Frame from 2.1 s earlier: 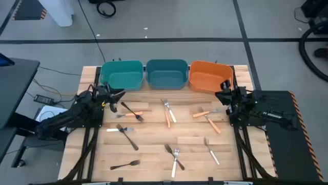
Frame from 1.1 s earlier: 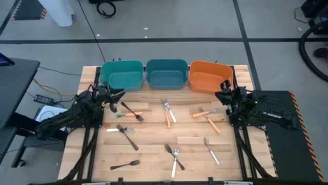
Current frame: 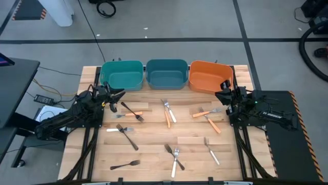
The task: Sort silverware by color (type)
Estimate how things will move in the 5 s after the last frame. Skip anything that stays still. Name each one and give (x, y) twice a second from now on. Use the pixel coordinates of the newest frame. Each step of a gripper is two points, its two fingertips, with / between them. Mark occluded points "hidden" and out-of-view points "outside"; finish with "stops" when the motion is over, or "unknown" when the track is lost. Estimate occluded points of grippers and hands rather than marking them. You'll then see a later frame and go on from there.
robot's left gripper: (125, 89)/(125, 92) (125, 89)/(126, 92) (125, 89)/(126, 92) (125, 89)/(125, 92) (124, 89)/(125, 92) (125, 89)/(125, 92) (122, 84)/(122, 85) (112, 76)/(111, 77) (111, 75)/(110, 76) (122, 76)/(123, 77) (127, 78)/(128, 79)
robot's right gripper: (216, 94)/(215, 92) (216, 94)/(215, 92) (216, 94)/(215, 92) (216, 94)/(215, 92) (217, 85)/(216, 84) (219, 83)/(219, 82) (223, 75)/(223, 75) (230, 68)/(229, 67) (209, 70)/(209, 68) (180, 88)/(181, 86) (168, 100)/(169, 98)

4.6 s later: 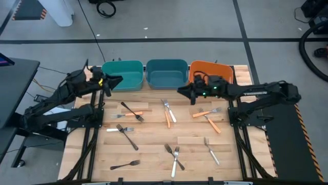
orange-handled fork: (207, 113) (207, 113) (207, 113) (207, 113) (207, 113) (207, 113) (207, 114) (205, 115) (194, 103) (179, 75) (180, 61)
robot's left gripper: (123, 77)/(124, 78) (128, 78)/(130, 79) (132, 81)/(134, 82) stops
robot's right gripper: (177, 91)/(178, 89) (166, 101)/(168, 100) (167, 115)/(168, 114) (188, 122)/(189, 120) (199, 118)/(199, 115) (199, 117)/(199, 114) (199, 117)/(199, 114) (199, 117)/(199, 115) (187, 112)/(187, 110) (163, 68)/(164, 67) (167, 62)/(168, 59)

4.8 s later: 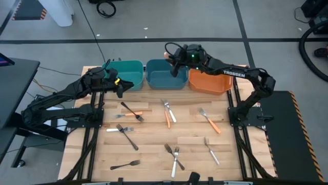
orange-handled fork: (180, 60) (180, 64) (180, 68) (167, 76) (168, 83) stops
robot's left gripper: (133, 83)/(134, 85) (133, 83)/(134, 85) (133, 83)/(134, 85) (133, 83)/(134, 85) (133, 88)/(134, 90) (131, 100)/(132, 103) (133, 107)/(134, 109) (132, 109)/(133, 112) (132, 110)/(133, 113) (131, 109)/(132, 112) (134, 110)/(135, 113)
robot's right gripper: (166, 60)/(167, 58) (167, 67)/(168, 64) (166, 69)/(168, 66) (169, 71)/(170, 68) (165, 64)/(167, 61) (169, 64)/(171, 60) (171, 70)/(172, 66) (172, 72)/(173, 69) (173, 74)/(174, 70) stops

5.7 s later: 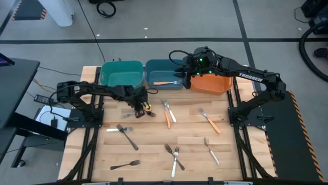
black fork: (142, 109) (142, 109) (144, 109) (140, 102) (131, 88) (123, 75) (124, 78) stops
robot's left gripper: (142, 106)/(143, 108) (141, 107)/(141, 110) (141, 106)/(141, 109) (140, 108)/(140, 109) (140, 102)/(140, 102) (122, 70)/(123, 70) (122, 78)/(122, 79) (123, 76)/(124, 79) (125, 75)/(126, 78) (135, 70)/(136, 73) (135, 56)/(138, 59)
robot's right gripper: (174, 75)/(175, 72) (174, 75)/(175, 72) (174, 75)/(175, 72) (174, 76)/(175, 72) (174, 76)/(175, 72) (174, 76)/(175, 72) (174, 75)/(175, 72) (173, 78)/(174, 74) (178, 92)/(180, 89) (186, 88)/(189, 86) (191, 80)/(194, 77)

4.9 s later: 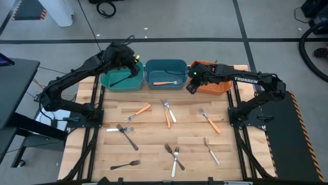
robot's left gripper: (136, 58)/(138, 60) (132, 54)/(135, 56) (130, 52)/(132, 54) (128, 46)/(131, 48) stops
robot's right gripper: (191, 82)/(194, 79) (183, 77)/(185, 75) (176, 76)/(178, 73) (177, 69)/(179, 66) (194, 88)/(196, 86) (204, 103)/(206, 100) (207, 115)/(209, 112) (206, 118)/(209, 116) stops

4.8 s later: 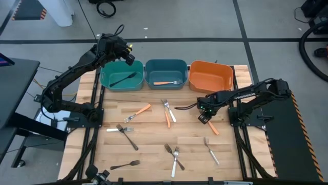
orange-handled fork: (209, 121) (209, 121) (210, 120) (202, 117) (192, 73) (184, 72) (174, 74) (166, 76) stops
robot's left gripper: (128, 46)/(131, 48) (128, 46)/(131, 48) (128, 46)/(131, 48) (128, 46)/(131, 48) (128, 46)/(131, 48) (131, 49)/(134, 51) (131, 48)/(134, 51) (136, 62)/(138, 65) (136, 90)/(135, 93) (132, 113)/(130, 117) (130, 131)/(128, 136)
robot's right gripper: (205, 118)/(208, 116) (204, 119)/(207, 116) (207, 118)/(207, 117) (197, 114)/(198, 114) (179, 66)/(179, 65) (172, 60)/(172, 60) (173, 69)/(174, 67) (174, 61)/(175, 59) (182, 55)/(184, 52) (186, 61)/(187, 57) (185, 70)/(186, 67)

